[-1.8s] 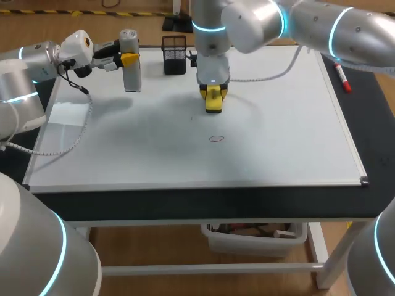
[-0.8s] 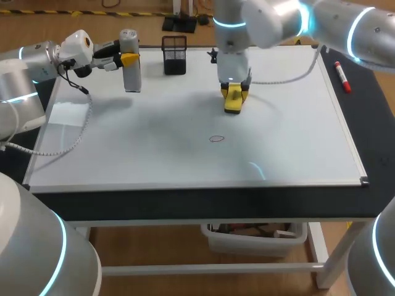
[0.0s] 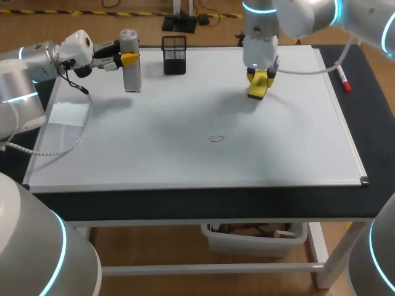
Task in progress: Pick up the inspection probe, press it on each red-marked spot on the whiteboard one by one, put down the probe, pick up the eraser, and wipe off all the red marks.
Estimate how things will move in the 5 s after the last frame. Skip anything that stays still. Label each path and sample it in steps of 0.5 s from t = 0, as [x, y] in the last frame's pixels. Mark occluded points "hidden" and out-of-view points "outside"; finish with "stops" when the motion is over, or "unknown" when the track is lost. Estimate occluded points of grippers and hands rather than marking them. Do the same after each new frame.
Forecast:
grey cylindrical inspection probe: [131, 61] [131, 61] [135, 64] [138, 68] [145, 74] [164, 91] [187, 99] [207, 108] [218, 110] stops
yellow whiteboard eraser: [259, 85] [277, 86] [278, 85] stops
robot's left gripper: [134, 47] [134, 47] [134, 47] [136, 48] [149, 61] [167, 78] [192, 87] [215, 94] [226, 98] [228, 99] [228, 101]
robot's right gripper: [261, 82] [280, 84] [283, 82] stops

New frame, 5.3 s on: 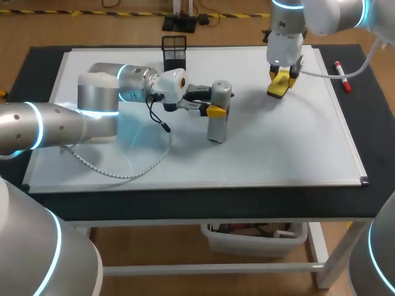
grey cylindrical inspection probe: [219, 112] [218, 112] [202, 104] [186, 96] [169, 88] [154, 84] [140, 81] [128, 78] stops
yellow whiteboard eraser: [280, 84] [280, 84] [280, 84] [280, 84] [280, 84] [280, 84] [280, 84] [276, 86] [256, 95] [236, 104] [220, 115]
robot's left gripper: [226, 102] [225, 104] [225, 102] [210, 89] [173, 77] [144, 71] [131, 67] stops
robot's right gripper: [284, 82] [284, 82] [284, 82] [284, 82] [284, 82] [284, 82] [284, 82] [284, 82] [264, 87] [238, 99] [219, 112]

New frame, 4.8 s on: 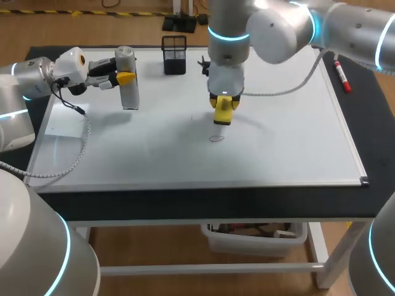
yellow whiteboard eraser: [223, 109] [215, 123] [210, 130] [209, 135] [212, 136] [218, 135] [226, 135] [220, 132] [208, 138] [205, 143] [216, 146]
robot's right gripper: [225, 106] [215, 120] [211, 127] [210, 132] [212, 133] [223, 133] [233, 134] [220, 126] [206, 135] [205, 138] [219, 143]

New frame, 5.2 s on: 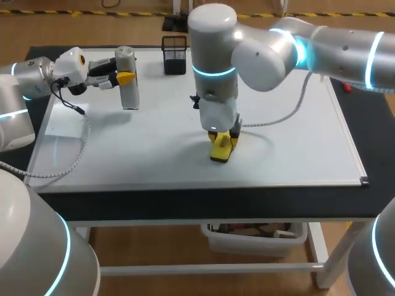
yellow whiteboard eraser: [223, 147] [230, 145] [238, 142] [232, 127] [232, 122] [235, 114] [237, 98] [237, 79] [228, 67] [221, 63] [220, 64]
robot's right gripper: [226, 143] [233, 142] [240, 138] [235, 122] [234, 117] [236, 113] [243, 93] [240, 74] [228, 64] [222, 60] [221, 61]

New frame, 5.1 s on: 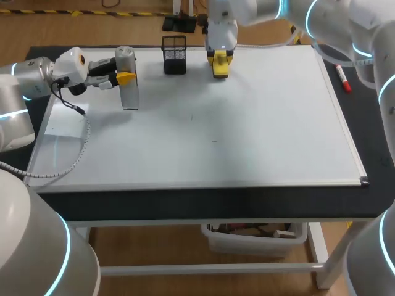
grey cylindrical inspection probe: [128, 78] [128, 78] [128, 78] [128, 78] [128, 78] [128, 78] [128, 77] [129, 77] [131, 74] [144, 48] [154, 22]
robot's left gripper: [130, 66] [130, 66] [130, 66] [130, 66] [130, 66] [130, 66] [130, 66] [130, 66] [134, 62] [148, 36] [160, 7]
robot's right gripper: [221, 62] [221, 64] [223, 60] [230, 49] [240, 38] [250, 31] [260, 24] stops

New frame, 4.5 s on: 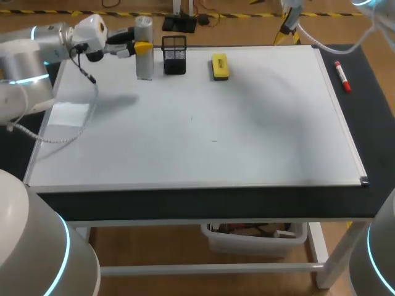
grey cylindrical inspection probe: [144, 48] [154, 22] [166, 13] [172, 13] [175, 16] [176, 21] [175, 26] [176, 32] [177, 36] [177, 38] [173, 39]
robot's left gripper: [148, 36] [160, 7] outside outside [177, 3] [179, 8] [178, 14] [180, 21] [180, 24] [181, 26] [180, 27]

